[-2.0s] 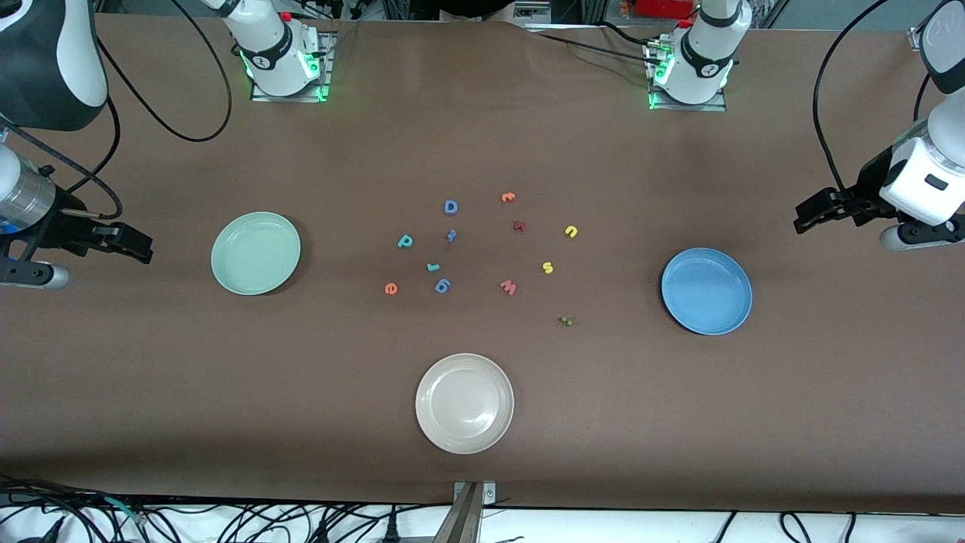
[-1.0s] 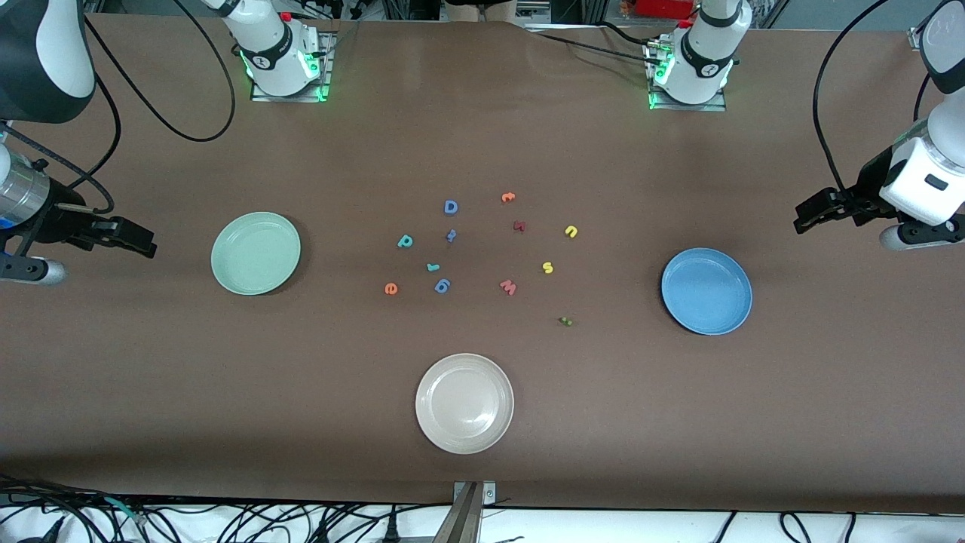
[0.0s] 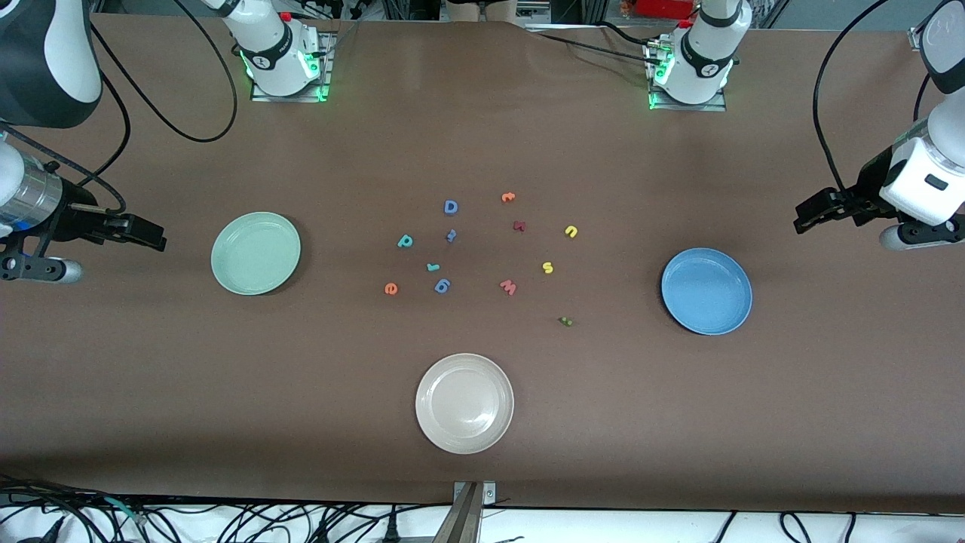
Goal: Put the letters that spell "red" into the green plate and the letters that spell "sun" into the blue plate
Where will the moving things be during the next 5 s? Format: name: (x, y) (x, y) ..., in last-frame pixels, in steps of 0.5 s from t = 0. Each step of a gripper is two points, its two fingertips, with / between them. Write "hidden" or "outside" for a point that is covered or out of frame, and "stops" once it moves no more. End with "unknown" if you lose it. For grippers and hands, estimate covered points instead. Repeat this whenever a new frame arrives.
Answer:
robot's left gripper: (798, 228)/(852, 221) (798, 228)/(852, 221) (798, 228)/(852, 221) (798, 228)/(852, 221) (798, 228)/(852, 221) (798, 228)/(852, 221) (798, 228)/(852, 221) (798, 228)/(852, 221) (798, 228)/(852, 221) (798, 228)/(852, 221) (775, 237)/(824, 231)
robot's right gripper: (107, 240)/(162, 246) (108, 239)/(163, 245) (112, 238)/(166, 244) (114, 237)/(167, 245) (116, 237)/(169, 245) (117, 238)/(170, 246) (118, 238)/(171, 246) (119, 238)/(172, 246) (119, 238)/(172, 246) (130, 237)/(182, 246) (193, 239)/(241, 253)

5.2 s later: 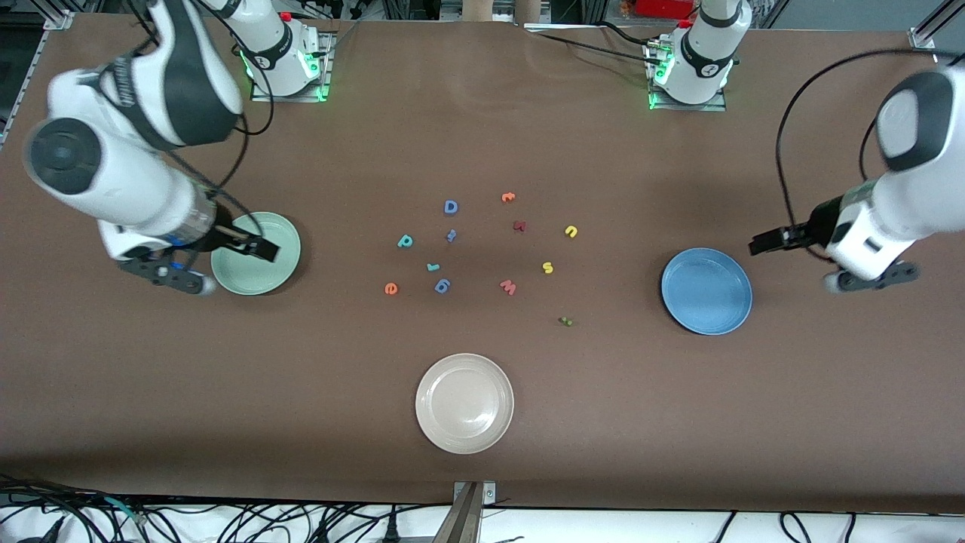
robot's left gripper: (749, 250)/(794, 244) (665, 268)/(707, 264) (575, 304)/(613, 290) (556, 326)/(590, 309) (551, 329)/(581, 313) (562, 324)/(567, 321) (590, 331)/(594, 329) (668, 317)/(672, 315) (698, 297)/(703, 296) (680, 294)/(712, 291) (622, 296)/(664, 290)
robot's right gripper: (227, 240)/(273, 256) (323, 237)/(363, 258) (366, 236)/(400, 255) (387, 242)/(418, 259) (393, 237)/(421, 253) (397, 235)/(418, 247) (398, 236)/(416, 246) (400, 240)/(409, 245) (343, 225)/(353, 231) (253, 229)/(264, 233) (259, 231)/(269, 235)

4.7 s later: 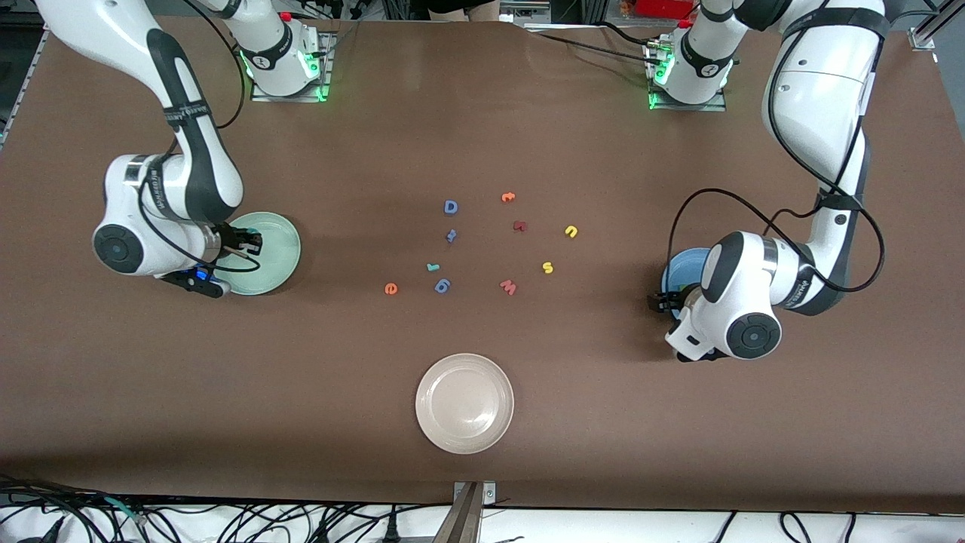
orange letter e: (391, 288) (391, 288) (391, 288) (391, 288) (391, 288) hidden hidden hidden (341, 282) (283, 268) (244, 251)
yellow letter s: (547, 267) (547, 267) (547, 267) hidden hidden hidden hidden hidden hidden hidden (695, 299)
robot's left gripper: (656, 294)/(697, 289) (599, 294)/(640, 289) (546, 272)/(583, 260) (532, 277)/(566, 262) (530, 277)/(562, 261) (534, 275)/(552, 265) (538, 273)/(546, 268) (598, 284)/(607, 280) (672, 296)/(682, 293) (682, 298)/(710, 293) (610, 281)/(649, 273)
robot's right gripper: (248, 234)/(258, 237) (258, 229)/(273, 234) (246, 238)/(283, 251) (297, 250)/(333, 267) (352, 267)/(384, 287) (368, 277)/(398, 297) (382, 282)/(404, 298) (388, 289)/(398, 296) (356, 287)/(366, 294) (273, 267)/(284, 273) (228, 249)/(240, 252)

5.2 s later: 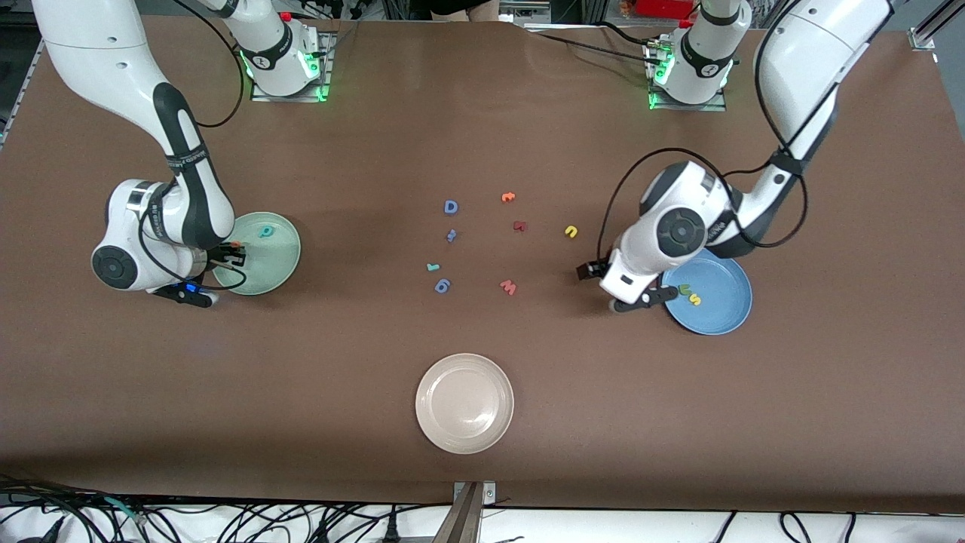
teal letter r: (431, 267) (431, 267) (431, 267) (431, 267) hidden hidden hidden hidden hidden hidden (369, 271)
yellow letter n: (570, 231) hidden hidden hidden hidden hidden hidden hidden hidden hidden (697, 281)
robot's left gripper: (587, 274)/(625, 265) (564, 245)/(600, 236) (560, 238)/(595, 228) (551, 234)/(586, 223) (552, 234)/(586, 224) (557, 234)/(577, 228) (561, 233)/(573, 230) (600, 259)/(611, 255) (663, 279)/(677, 276) (686, 284)/(708, 281) (715, 300)/(757, 291)
robot's right gripper: (230, 247)/(241, 250) (222, 248)/(253, 256) (286, 245)/(321, 263) (358, 241)/(385, 269) (410, 245)/(428, 278) (425, 248)/(437, 271) (426, 251)/(436, 270) (428, 255)/(437, 272) (431, 260)/(435, 267) (428, 264)/(431, 271) (360, 264)/(365, 270)

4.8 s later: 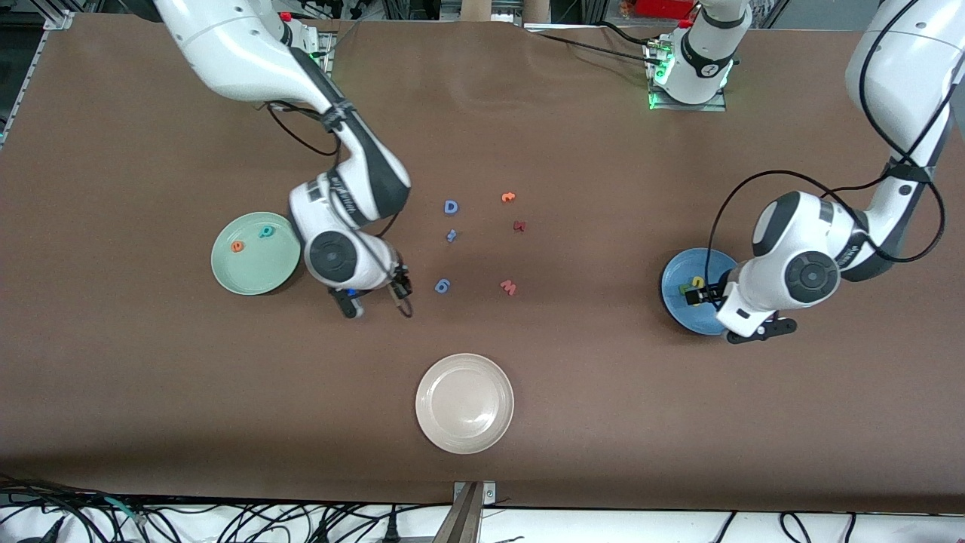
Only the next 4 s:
teal letter r: (404, 273) (318, 267) (270, 263) (277, 261) stops
robot's left gripper: (695, 297)/(734, 288) (752, 295)/(798, 289) (839, 279)/(893, 279) (822, 254)/(878, 249) (826, 231)/(883, 226) (822, 230)/(877, 225) (811, 230)/(867, 226) stops
robot's right gripper: (397, 265)/(401, 272) (312, 259)/(318, 265) (261, 256)/(268, 260) (273, 258)/(279, 262) (249, 254)/(276, 268) (181, 238)/(224, 255) (137, 224)/(186, 237) (134, 223)/(186, 231) (127, 219)/(179, 224)

